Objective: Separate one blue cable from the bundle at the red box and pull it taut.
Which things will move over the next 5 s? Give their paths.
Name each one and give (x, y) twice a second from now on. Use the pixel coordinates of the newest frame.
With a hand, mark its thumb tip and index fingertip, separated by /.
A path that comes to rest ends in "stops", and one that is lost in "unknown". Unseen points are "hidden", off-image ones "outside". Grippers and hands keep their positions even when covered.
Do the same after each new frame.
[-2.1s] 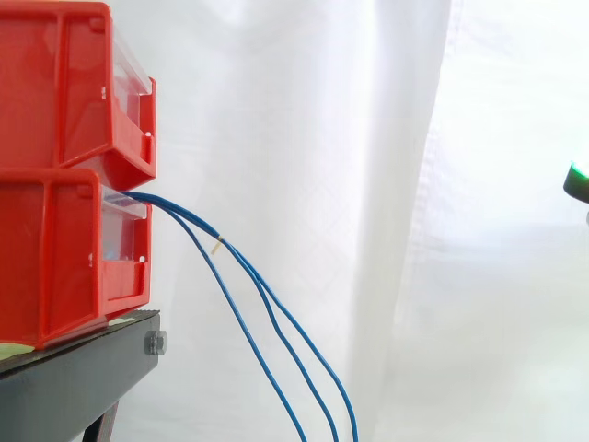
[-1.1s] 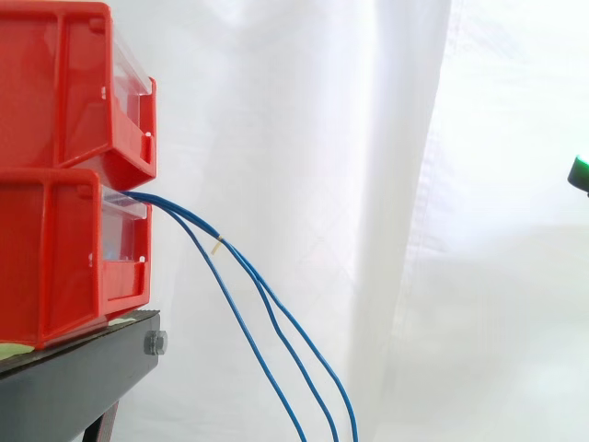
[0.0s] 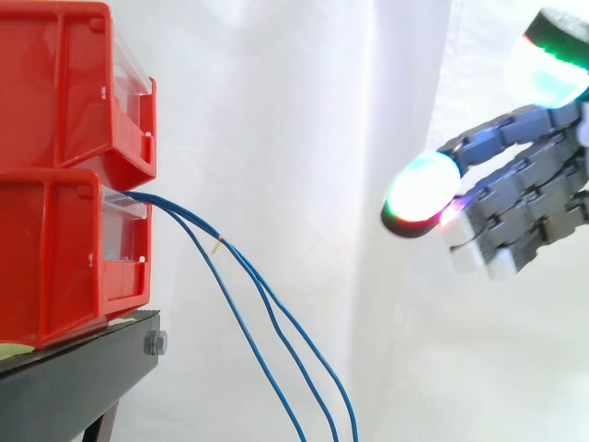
five-fingered robot hand: (532, 81)/(411, 204) (480, 118)/(370, 212) (436, 177)/(331, 256) (409, 201)/(306, 274) (338, 244)/(237, 313) (312, 247)/(194, 333) (317, 242)/(174, 356) (321, 220)/(179, 329) (317, 251)/(170, 354) (316, 257)/(170, 354) (315, 255)/(180, 343)

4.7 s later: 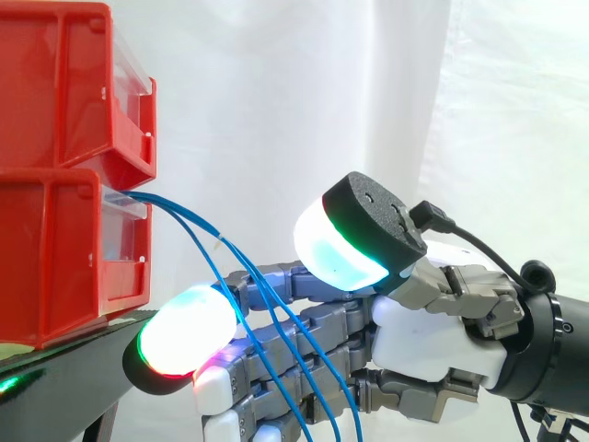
blue cable: (271, 289) (271, 289) (275, 288) (278, 286) (282, 285) (294, 276) (304, 271) (323, 256) (320, 261) (317, 265) (312, 266)
five-fingered robot hand: (317, 249)/(173, 344) (314, 260)/(184, 342) (321, 245)/(190, 324) (329, 230)/(196, 306) (336, 215)/(202, 288) (327, 230)/(221, 284) (313, 252)/(236, 274) (320, 217)/(243, 249) (324, 217)/(251, 258) (329, 216)/(260, 267) (330, 234)/(269, 274)

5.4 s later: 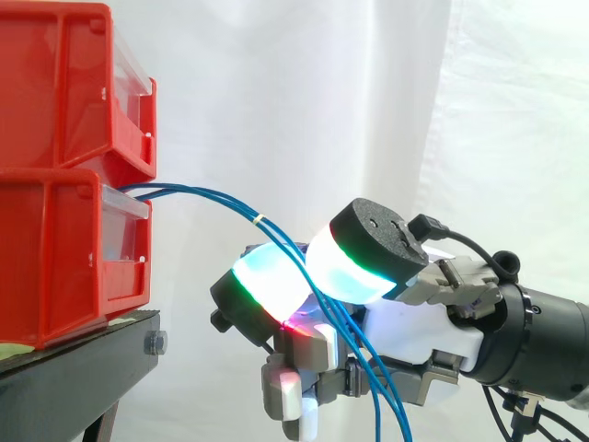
blue cable: (306, 263) (299, 270) (290, 277) (287, 278) (284, 278) (284, 279) (298, 275) (321, 262) (324, 262) (316, 267) (342, 251)
five-fingered robot hand: (328, 271)/(276, 278) (313, 282)/(262, 280) (314, 316)/(259, 290) (309, 301)/(254, 288) (304, 278)/(251, 288) (308, 272)/(257, 299) (307, 261)/(270, 294) (327, 240)/(275, 263) (315, 218)/(281, 264) (302, 228)/(279, 271) (346, 234)/(293, 252)

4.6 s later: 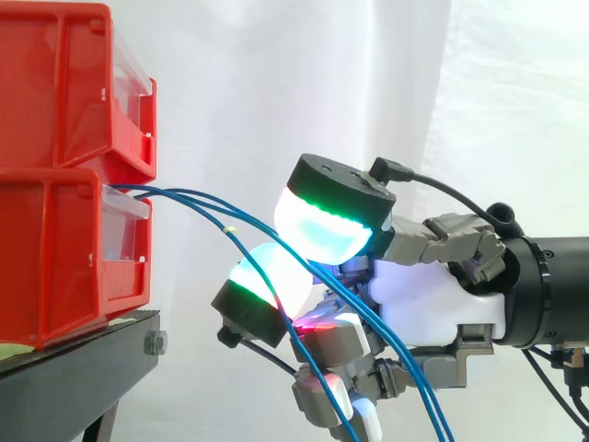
blue cable: (315, 268) (349, 247) (354, 231) (350, 233) (341, 243) (349, 234) (338, 244) (328, 253) (324, 253) (327, 243) (332, 234)
five-fingered robot hand: (304, 236)/(278, 273) (357, 234)/(296, 247) (325, 190)/(292, 226) (341, 217)/(287, 228) (324, 192)/(278, 232) (313, 160)/(281, 215) (311, 173)/(275, 247) (311, 184)/(273, 272) (318, 191)/(286, 273) (326, 189)/(296, 262) (324, 200)/(296, 249)

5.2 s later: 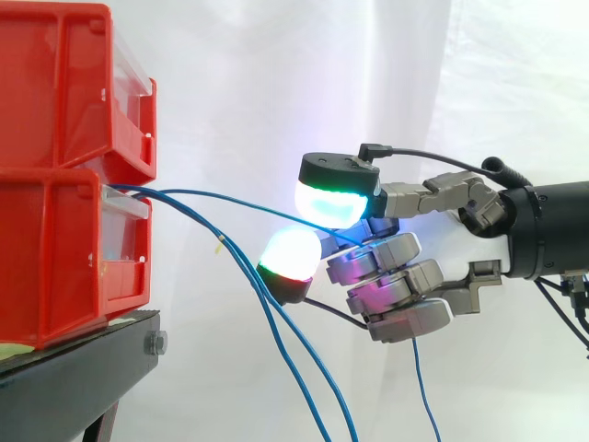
blue cable: (332, 233) (331, 231) (333, 229) (334, 223) (335, 220) (337, 222) (338, 224) stops
five-fingered robot hand: (322, 208)/(294, 247) (318, 191)/(296, 243) (326, 211)/(294, 237) (318, 180)/(294, 230) (318, 193)/(295, 227) (322, 195)/(299, 229) (326, 197)/(303, 231) (330, 199)/(307, 232) (331, 198)/(307, 233) stops

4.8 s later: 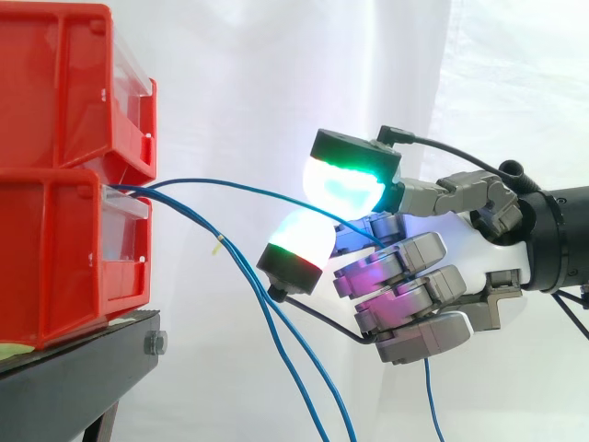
blue cable: (341, 221) (341, 224) (357, 236) (372, 248) (393, 260) (412, 239) (413, 232) stops
five-fingered robot hand: (333, 193)/(307, 231) (335, 199)/(309, 233) (368, 217)/(345, 252) (401, 236)/(380, 270) (449, 256)/(430, 292) (503, 249)/(476, 282) (511, 245)/(481, 277) stops

